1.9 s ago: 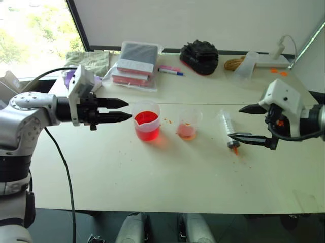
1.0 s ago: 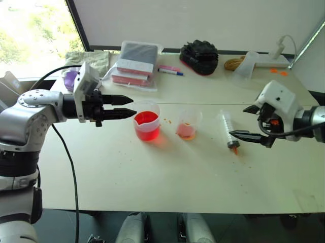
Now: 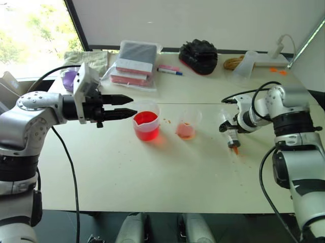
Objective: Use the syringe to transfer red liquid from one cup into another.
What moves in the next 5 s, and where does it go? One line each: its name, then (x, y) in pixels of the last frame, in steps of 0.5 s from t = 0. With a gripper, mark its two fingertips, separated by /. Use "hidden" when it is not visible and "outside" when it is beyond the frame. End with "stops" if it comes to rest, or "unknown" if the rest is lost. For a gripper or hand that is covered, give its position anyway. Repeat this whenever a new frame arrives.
clear syringe with orange tip: (229, 130) (234, 121) (216, 38) (149, 45) (149, 73) (147, 91) (146, 96) (145, 102) stops
left gripper: (134, 100)/(138, 112) (134, 96)/(138, 108) (132, 49)/(137, 60) (117, 31)/(124, 42) (123, 42)/(130, 52) (131, 56)/(137, 66) (133, 67)/(138, 77) (135, 79)/(140, 88) (141, 81)/(147, 90) (143, 83)/(147, 86) (144, 82)/(147, 84)
right gripper: (220, 130)/(236, 127) (227, 125)/(239, 122) (206, 48)/(218, 46) (135, 55)/(156, 49) (139, 79)/(155, 75) (138, 94)/(153, 90) (137, 99)/(152, 94) (137, 105)/(151, 99) stops

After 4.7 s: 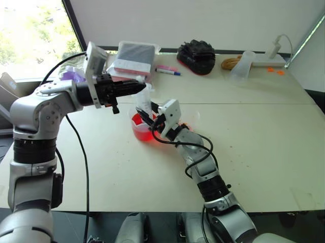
clear syringe with orange tip: (144, 103) (145, 102) (145, 101) (146, 100) (145, 100) (145, 100) (144, 100) (144, 99) (145, 97) (145, 96) (145, 95)
left gripper: (143, 83)/(146, 86) (144, 81)/(147, 83) (145, 79)/(148, 81) (146, 77)/(149, 79) (145, 75)/(148, 77) (145, 74)/(148, 76) (145, 73)/(148, 76) (145, 71)/(148, 73) (145, 68)/(148, 70) (145, 67)/(148, 69) (146, 65)/(149, 68)

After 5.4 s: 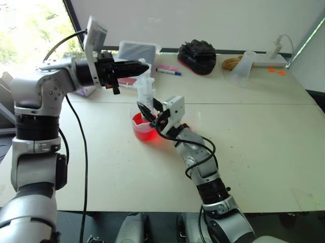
clear syringe with orange tip: (145, 94) (140, 99) (137, 101) (147, 83) (171, 45) (194, 71) (192, 80) (191, 80) (191, 84) (192, 87) (192, 91)
left gripper: (146, 64)/(149, 67) (132, 53)/(139, 60) (116, 46)/(126, 56) (110, 53)/(120, 63) (119, 64)/(128, 72) (146, 53)/(155, 61) (171, 42)/(179, 50) (184, 43)/(192, 51) (192, 48)/(201, 57) (197, 57)/(200, 59) (197, 64)/(201, 67)
right gripper: (137, 101)/(152, 97) (132, 106)/(147, 100) (129, 108)/(143, 101) (140, 92)/(155, 86) (158, 55)/(179, 53) (183, 79)/(201, 76) (182, 84)/(198, 82) (180, 84)/(197, 82) (180, 88)/(197, 85) (182, 90)/(198, 88) (182, 93)/(199, 91)

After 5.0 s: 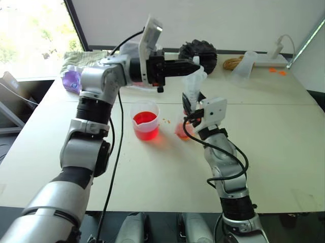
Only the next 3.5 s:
clear syringe with orange tip: (192, 91) (192, 91) (191, 93) (200, 86) (198, 83) (204, 88) (213, 105) (222, 121)
left gripper: (197, 64)/(201, 67) (199, 66)/(202, 69) (197, 70)/(200, 72) (192, 72)/(195, 79) (174, 63)/(178, 71) (158, 68)/(163, 77) (153, 82)/(158, 92) (148, 96)/(153, 107)
right gripper: (182, 93)/(199, 91) (182, 93)/(200, 92) (181, 95)/(199, 94) (189, 89)/(207, 89) (186, 85)/(205, 85) (193, 91)/(211, 88) (204, 108)/(219, 103) (214, 125)/(227, 118)

